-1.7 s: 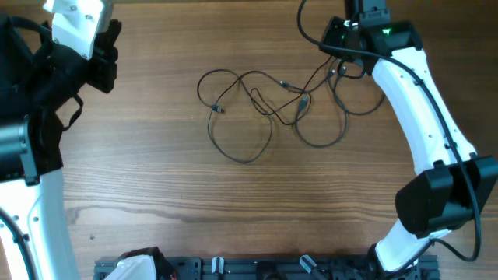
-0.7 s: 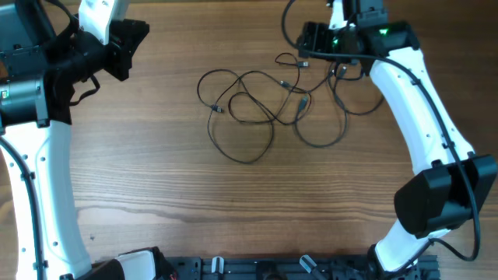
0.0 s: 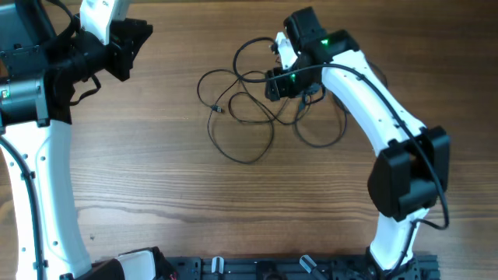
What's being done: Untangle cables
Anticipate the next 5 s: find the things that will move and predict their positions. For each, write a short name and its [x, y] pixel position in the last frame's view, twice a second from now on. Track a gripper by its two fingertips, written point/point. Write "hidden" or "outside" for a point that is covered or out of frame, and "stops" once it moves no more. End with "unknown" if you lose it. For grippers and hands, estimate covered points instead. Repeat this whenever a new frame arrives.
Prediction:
thin black cable: [272, 96] [272, 96] [272, 96] [272, 96] [272, 96] [272, 96] [272, 96] [275, 94] [288, 77] [305, 59] [316, 55]
black cable with silver USB plugs: [248, 109] [248, 109] [248, 109] [248, 109] [248, 109] [248, 109] [248, 109] [248, 109] [251, 105] [254, 100] [254, 100]
robot's left gripper: [148, 25]/[151, 28] [167, 35]/[171, 39] [204, 50]/[206, 52] [197, 47]/[197, 48] [204, 61]/[205, 62] [203, 60]/[206, 61] [203, 59]/[206, 61] [203, 60]/[206, 61] [204, 60]/[207, 61] stops
robot's right gripper: [267, 96]/[289, 91] [264, 98]/[286, 93] [256, 92]/[280, 85] [256, 92]/[281, 83] [254, 103]/[277, 94] [249, 112]/[268, 102] [254, 119]/[267, 112] [259, 107]/[259, 107] [289, 24]/[289, 24] outside outside

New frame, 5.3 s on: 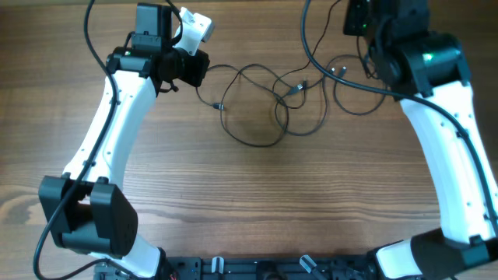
thin black cable: [321, 53] [307, 56] [295, 62] [291, 64] [286, 63] [280, 62] [275, 61] stops
robot's left gripper: [205, 61]/[209, 63] [203, 64]/[207, 66] [203, 63]/[207, 65] [203, 63]/[207, 65] [203, 64]/[207, 66] [203, 65]/[207, 66] [197, 32]/[209, 39] [190, 34]/[202, 40] [187, 32]/[200, 39] [184, 33]/[198, 39] [183, 38]/[199, 45]
robot's right gripper: outside [331, 6]/[331, 6] [301, 24]/[301, 24] [282, 38]/[300, 35] [277, 47]/[313, 43] [299, 62]/[336, 73] [300, 63]/[335, 70] [307, 80]/[341, 84] [286, 10]/[328, 14] [327, 15]/[374, 15] [333, 32]/[379, 34]

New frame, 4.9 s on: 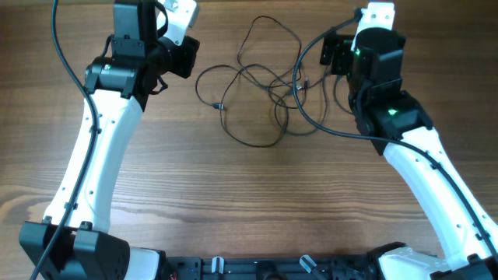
robot's right gripper: [333, 31]/[380, 33] [333, 71]/[375, 80] [315, 86]/[353, 92] [306, 72]/[342, 78] [307, 90]/[341, 98] [308, 102]/[341, 111] [306, 107]/[339, 116] [305, 108]/[337, 117] [302, 104]/[335, 111] [310, 102]/[342, 110] [309, 104]/[341, 111]

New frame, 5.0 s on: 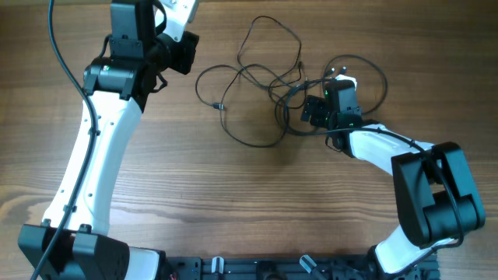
thick black cable: [335, 95] [335, 95] [333, 95] [331, 88] [357, 75] [398, 42] [459, 52] [477, 66] [477, 68] [479, 72] [480, 70]
robot's right gripper: [309, 104]/[341, 111] [320, 109]/[331, 112] [321, 110]/[321, 110] [328, 76]/[328, 76] [355, 21]/[355, 22] outside outside outside outside outside outside

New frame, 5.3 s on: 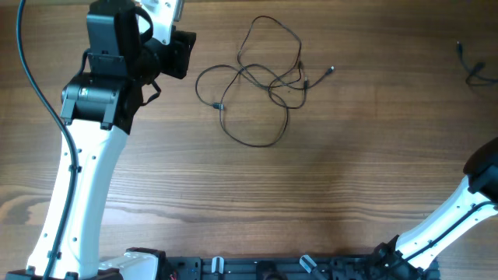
robot's left gripper: [177, 31]/[194, 36] [175, 30]/[192, 36] [174, 29]/[191, 35] [169, 27]/[185, 33] [158, 18]/[177, 25] [142, 18]/[162, 23] [138, 16]/[161, 19] stops
robot's right gripper: outside outside outside outside [405, 5]/[455, 18] [361, 24]/[410, 35] [316, 34]/[366, 35] [300, 45]/[345, 46] [292, 54]/[334, 60] [286, 58]/[323, 69] [280, 62]/[315, 72]

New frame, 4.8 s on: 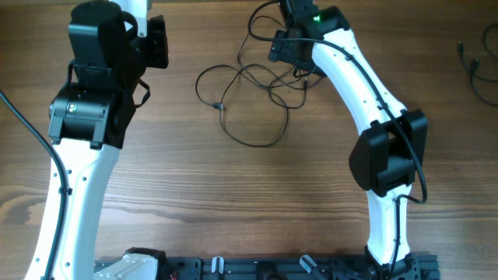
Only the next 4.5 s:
robot's right gripper: [281, 55]/[316, 66] [280, 70]/[312, 81] [282, 71]/[312, 86] [273, 70]/[302, 87] [273, 77]/[296, 90] [268, 63]/[269, 63] [296, 36]/[296, 36] [306, 36]/[306, 36] [296, 48]/[297, 48] [286, 58]/[286, 58]

